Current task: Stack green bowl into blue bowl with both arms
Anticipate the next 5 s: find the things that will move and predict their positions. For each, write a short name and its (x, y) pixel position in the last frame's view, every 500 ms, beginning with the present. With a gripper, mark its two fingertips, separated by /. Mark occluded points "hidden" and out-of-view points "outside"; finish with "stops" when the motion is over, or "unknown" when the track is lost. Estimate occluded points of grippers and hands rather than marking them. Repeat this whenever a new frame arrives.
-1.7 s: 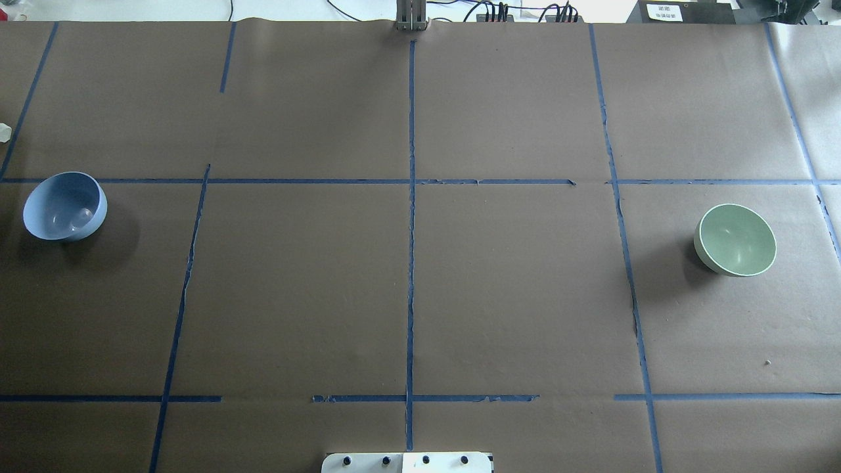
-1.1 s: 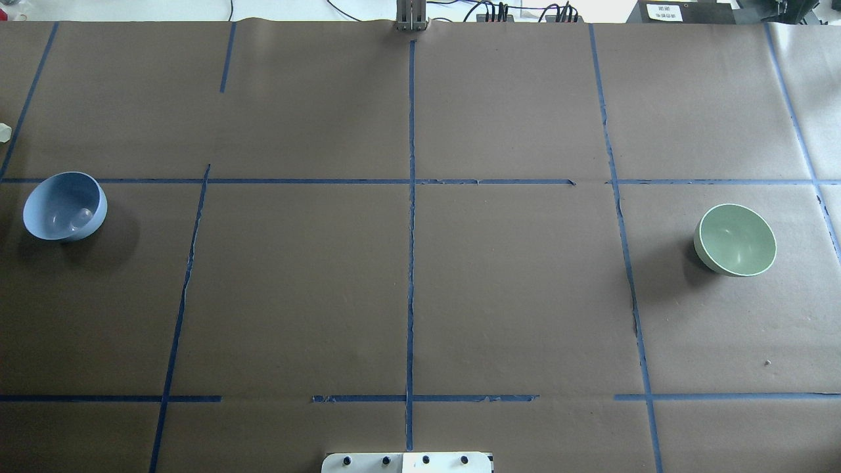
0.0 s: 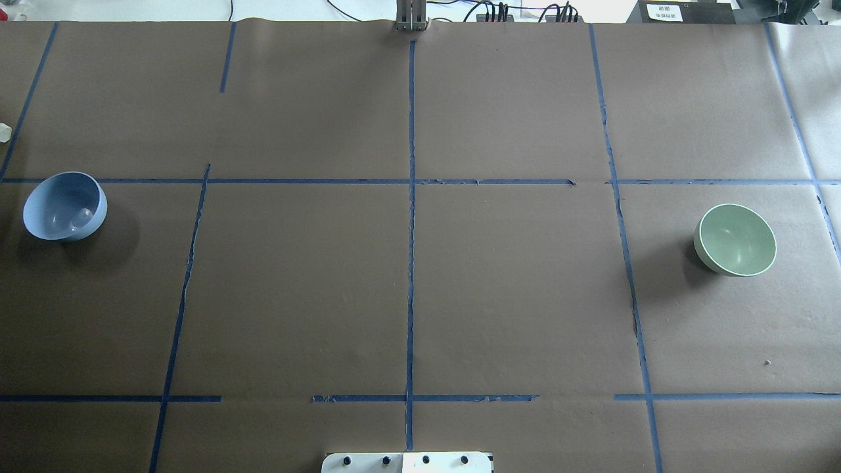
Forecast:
green bowl: (735, 240) (735, 240) (735, 240) (735, 240) (730, 240) (699, 222) (646, 189) (595, 158) (587, 156) (579, 153) (576, 152)
robot's left gripper: outside outside outside outside outside outside outside outside outside outside/(6, 197) (13, 210)/(48, 208)
robot's right gripper: outside outside (781, 221)/(825, 225) (739, 247)/(782, 252) (735, 247)/(766, 251) (748, 242)/(751, 243) (690, 197)/(691, 198) (615, 178)/(616, 179) (598, 175)/(600, 176) stops

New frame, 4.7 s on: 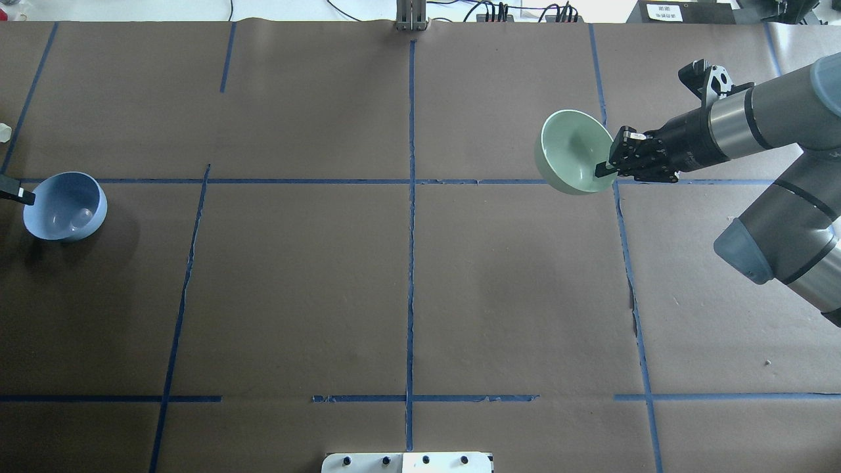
green bowl: (576, 152) (576, 152) (576, 152) (574, 151) (572, 150) (570, 152) (568, 154) (543, 177) (494, 204) (451, 219) (421, 229)
blue bowl: (64, 206) (69, 205) (104, 187) (221, 161) (347, 181) (400, 221) (415, 242) stops
robot's left gripper: outside/(31, 200) (29, 216)/(53, 214) (70, 197)/(72, 196) (199, 172)/(201, 171) (324, 200)/(327, 199) (376, 249)/(378, 248) (375, 258)/(388, 253) (338, 257)/(386, 240) (272, 233)/(326, 222) (229, 218)/(284, 205) (199, 215)/(255, 201)
robot's right gripper: (596, 172)/(598, 174) (596, 173)/(598, 174) (596, 172)/(598, 174) (595, 172)/(597, 173) (591, 171)/(593, 172) (589, 173)/(591, 174) (589, 173)/(590, 174) (568, 191)/(570, 192) (518, 221)/(520, 222) (466, 227)/(468, 228) (451, 240)/(454, 241)

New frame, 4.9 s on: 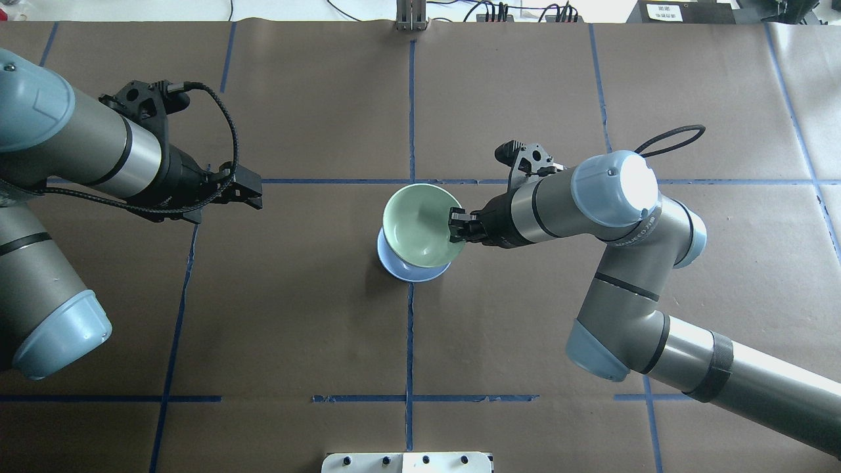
green bowl: (423, 226) (418, 237) (417, 244) stops
robot's left gripper: (203, 217)/(259, 203) (192, 214)/(248, 199) (186, 215)/(242, 201) (147, 206)/(204, 195) (22, 176)/(83, 180) outside outside outside stops
robot's right gripper: (453, 237)/(455, 238) (447, 243)/(451, 244) (438, 225)/(477, 237) (484, 192)/(531, 204) (570, 174)/(622, 169) (724, 159)/(774, 142) (833, 174)/outside outside outside outside outside

